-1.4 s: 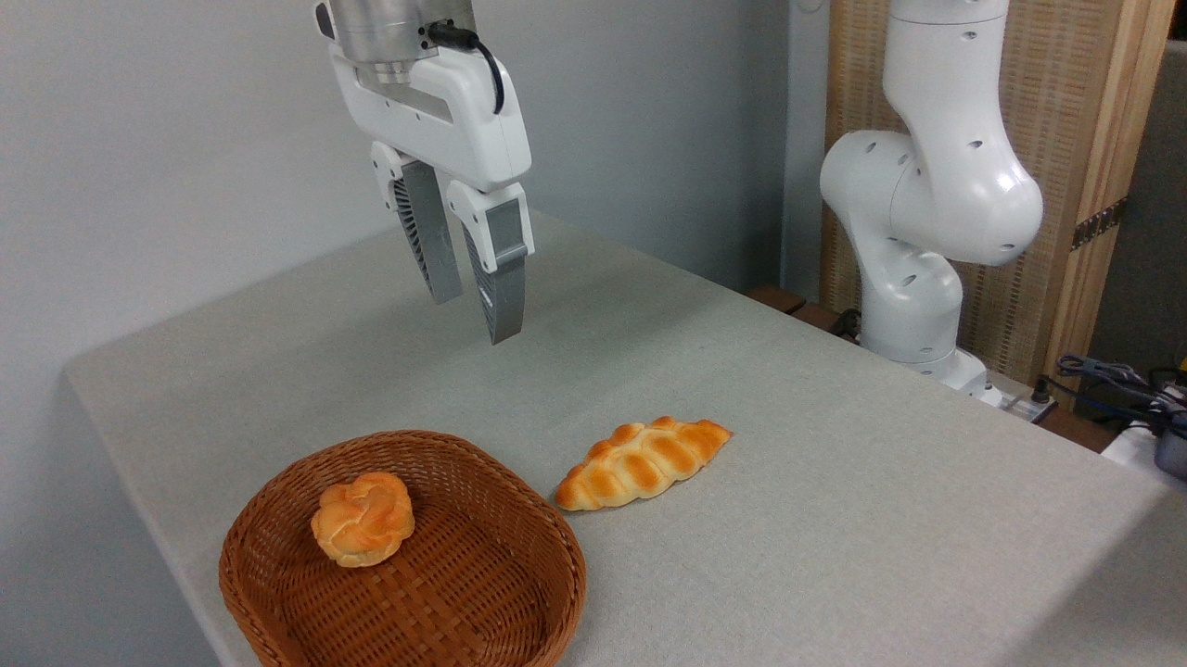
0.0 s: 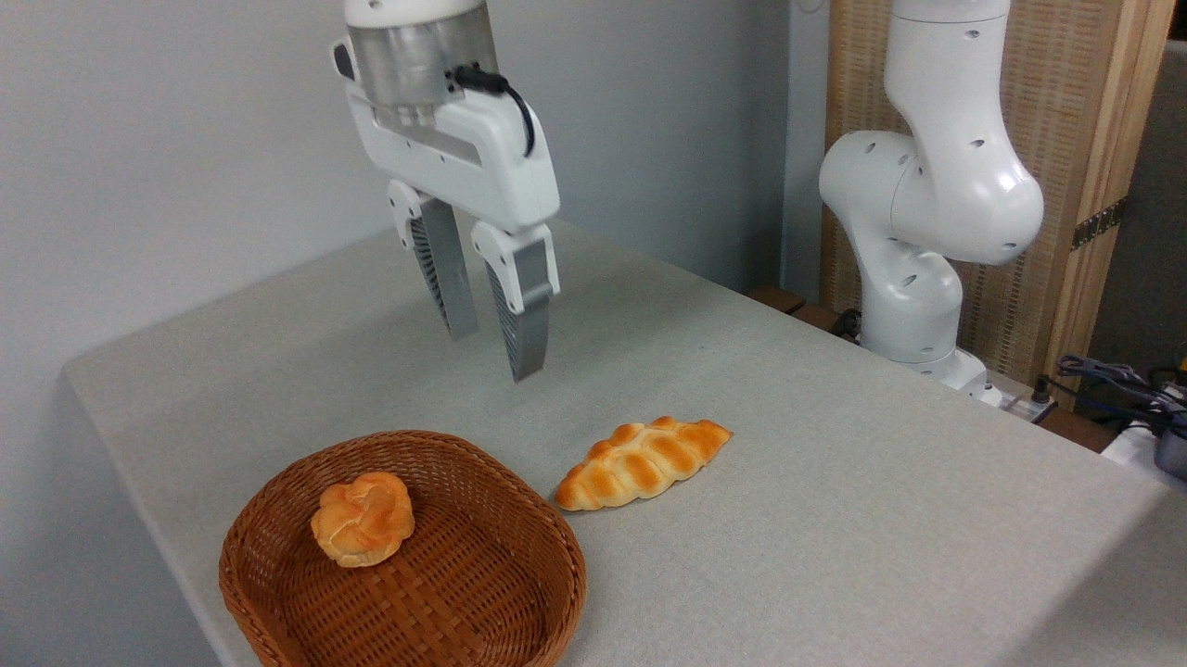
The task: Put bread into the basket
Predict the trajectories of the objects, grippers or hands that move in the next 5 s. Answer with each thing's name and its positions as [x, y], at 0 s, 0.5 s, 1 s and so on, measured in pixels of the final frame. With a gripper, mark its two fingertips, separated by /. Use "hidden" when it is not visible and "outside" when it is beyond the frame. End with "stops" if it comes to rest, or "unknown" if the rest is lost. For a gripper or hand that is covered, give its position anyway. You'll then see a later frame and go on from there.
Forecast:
long golden croissant bread: [642, 463] [642, 463] [642, 463] [642, 463] [642, 463] [642, 463] [585, 466] [515, 469] [447, 510] [428, 560] [423, 585]
robot gripper: [464, 335]/[529, 376] [562, 398]/[632, 435] [617, 444]/[668, 477] [606, 451]/[649, 486] [610, 456]/[649, 486] [615, 460]/[649, 487] [560, 461]/[591, 486] [489, 460]/[518, 485] [421, 503]/[449, 529] [396, 544]/[434, 586] [388, 562]/[435, 615]

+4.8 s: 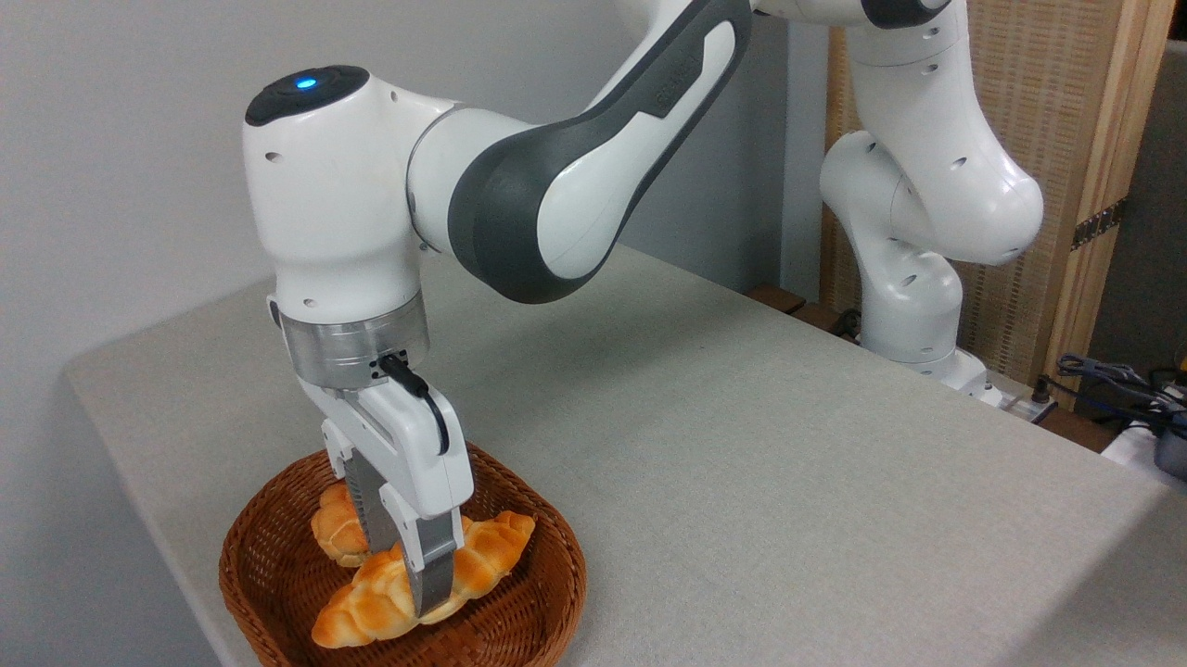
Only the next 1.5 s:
long golden croissant bread: [423, 582] [422, 595] [421, 608] [421, 608]
robot gripper: [388, 560]/[432, 611] [382, 560]/[435, 617] [397, 483]/[457, 541] [430, 374]/[492, 426]

